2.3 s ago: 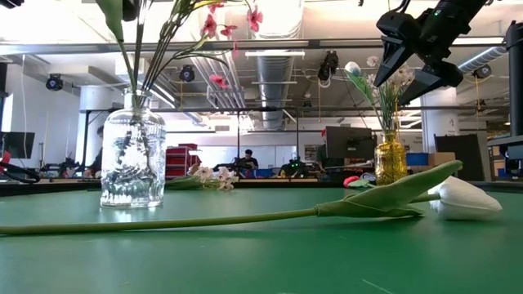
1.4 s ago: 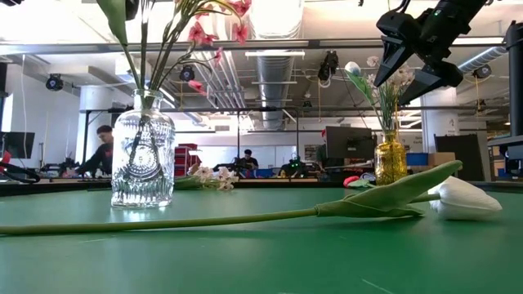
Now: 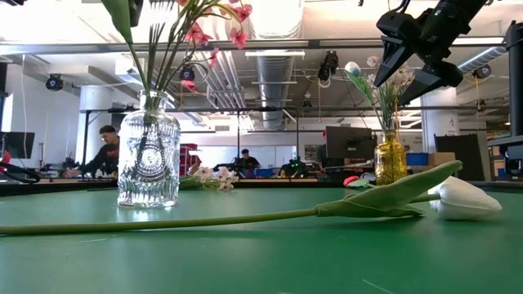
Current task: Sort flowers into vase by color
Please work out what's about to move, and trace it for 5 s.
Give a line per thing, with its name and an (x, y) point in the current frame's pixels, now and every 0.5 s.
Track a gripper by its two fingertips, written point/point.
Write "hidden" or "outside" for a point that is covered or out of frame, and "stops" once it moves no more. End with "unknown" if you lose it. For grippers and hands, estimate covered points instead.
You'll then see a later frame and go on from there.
clear glass vase: (150, 151) (150, 151) (144, 150) (127, 149) (115, 149) stops
bunch of small pink blossoms: (177, 51) (175, 51) (167, 49) (157, 49) (151, 49) stops
tulip stem with broad green leaf: (133, 52) (132, 52) (119, 51) (106, 49) stops
robot's right gripper: (379, 87)/(402, 104) (379, 87)/(402, 104) (379, 87)/(402, 104) (379, 87)/(402, 104) (379, 87)/(402, 104) (379, 87)/(402, 104) (379, 84)/(400, 100) outside/(353, 31) outside outside outside

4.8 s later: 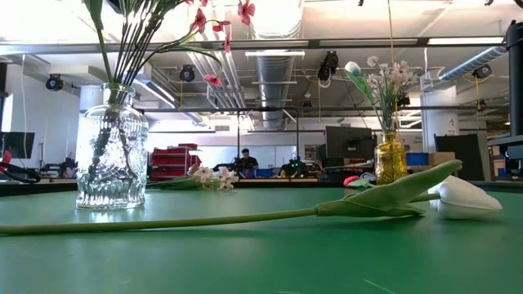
clear glass vase: (113, 149) (113, 149) (113, 149) (113, 149) (117, 149) (123, 149) stops
tulip stem with broad green leaf: (104, 47) (104, 47) (104, 47) (104, 47) (107, 47) (112, 47) stops

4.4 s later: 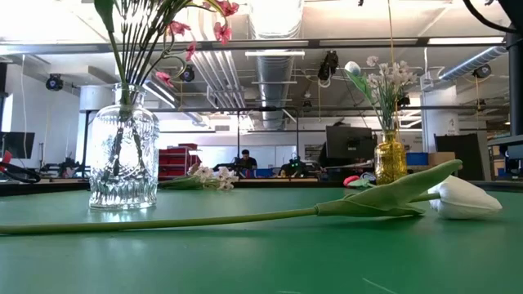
robot's right gripper: outside outside outside outside outside/(293, 9) (327, 23)/(337, 35) (331, 1)/(338, 18) outside outside outside outside

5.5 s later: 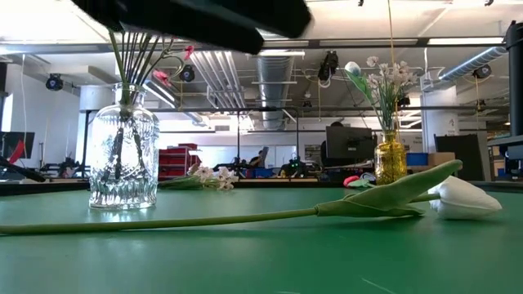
white tulip: (311, 210) (311, 210) (310, 210) (309, 212) (301, 103) hidden hidden hidden hidden hidden hidden
robot's left gripper: (264, 18)/outside (289, 145)/(331, 163) (286, 174)/(323, 193) (301, 196)/(302, 196) (298, 115)/(298, 115) outside outside outside outside outside outside

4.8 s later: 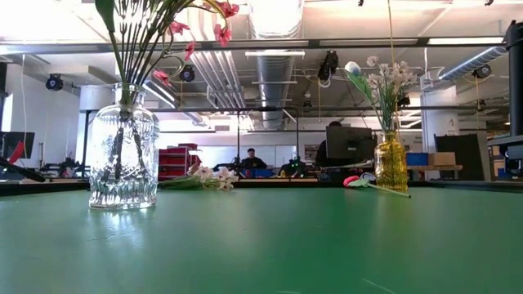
white tulip: hidden hidden (336, 8) (355, 3) (378, 8) (382, 23) (385, 39) (383, 55) (381, 68) (380, 82) (380, 97)
robot's right gripper: outside outside outside outside (374, 7)/(375, 7) (388, 23)/(389, 24) (380, 27)/(380, 27) (379, 48)/(380, 48) (375, 51)/(375, 51) (375, 66)/(376, 66) (374, 74)/(383, 75)

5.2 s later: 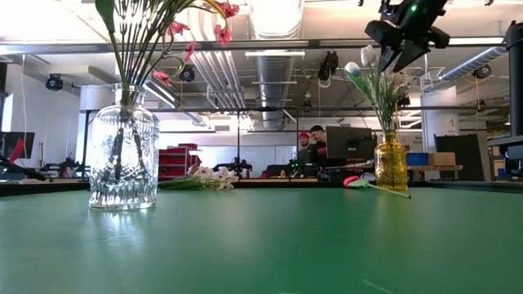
pink-red tulip: (369, 185) (369, 185) (369, 185) (369, 185) (369, 185) (362, 184) (354, 179) (324, 117) (311, 58) (326, 12) hidden
robot's right gripper: (381, 74)/(394, 74) (387, 73)/(406, 77) (394, 94)/(413, 100) (376, 140)/(395, 144) (369, 177)/(386, 175) (371, 194)/(378, 193) (376, 186)/(376, 186) (337, 130)/(337, 130) (312, 66)/(312, 66) (313, 0)/(313, 0) outside

